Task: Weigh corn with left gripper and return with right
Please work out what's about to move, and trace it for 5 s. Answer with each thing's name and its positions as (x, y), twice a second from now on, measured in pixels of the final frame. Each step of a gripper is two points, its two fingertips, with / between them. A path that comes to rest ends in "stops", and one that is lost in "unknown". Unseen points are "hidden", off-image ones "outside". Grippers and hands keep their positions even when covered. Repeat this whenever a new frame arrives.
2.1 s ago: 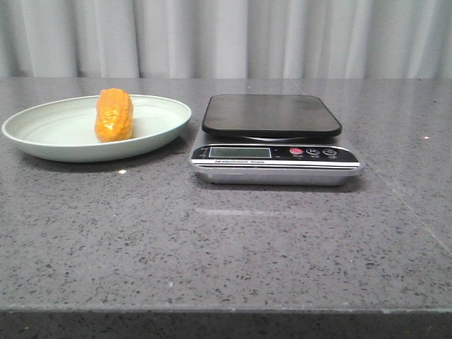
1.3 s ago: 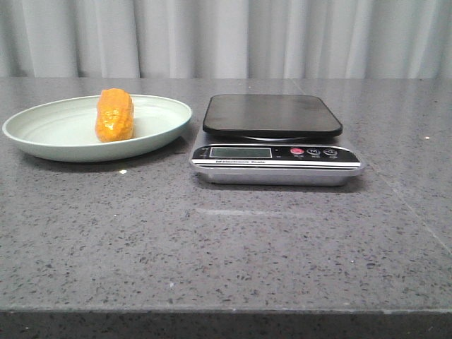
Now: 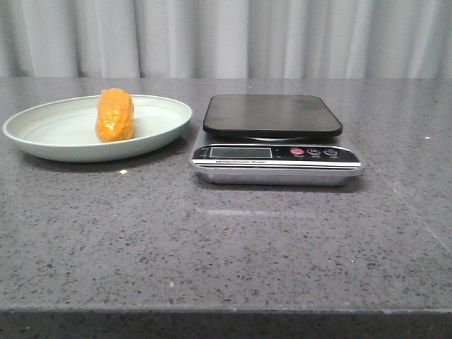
orange corn cob: (114, 115) (114, 115) (113, 115) (134, 104) (196, 69) (237, 62) (258, 80) (272, 90) stops
left gripper: outside outside (67, 98)/(132, 93) (99, 109)/(160, 109) (173, 71)/(223, 74) (217, 53)/(266, 55) (236, 51)/(291, 50) (248, 49)/(307, 47) outside outside outside

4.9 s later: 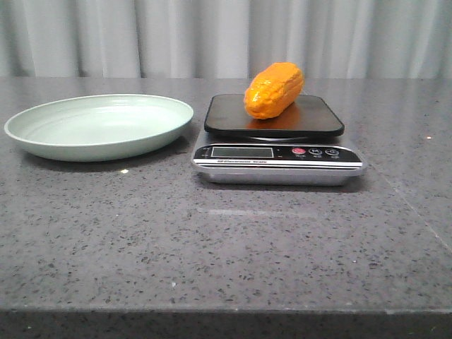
orange corn cob: (272, 90) (272, 90) (272, 90) (272, 90) (272, 90) (274, 90) (251, 68) (134, 87) (135, 113) (138, 114) (140, 114)
right gripper: outside outside outside outside (251, 45)/(323, 57) (246, 86)/(310, 95) (224, 82)/(274, 85) (107, 101)/(160, 106) (105, 123)/(162, 126) outside outside

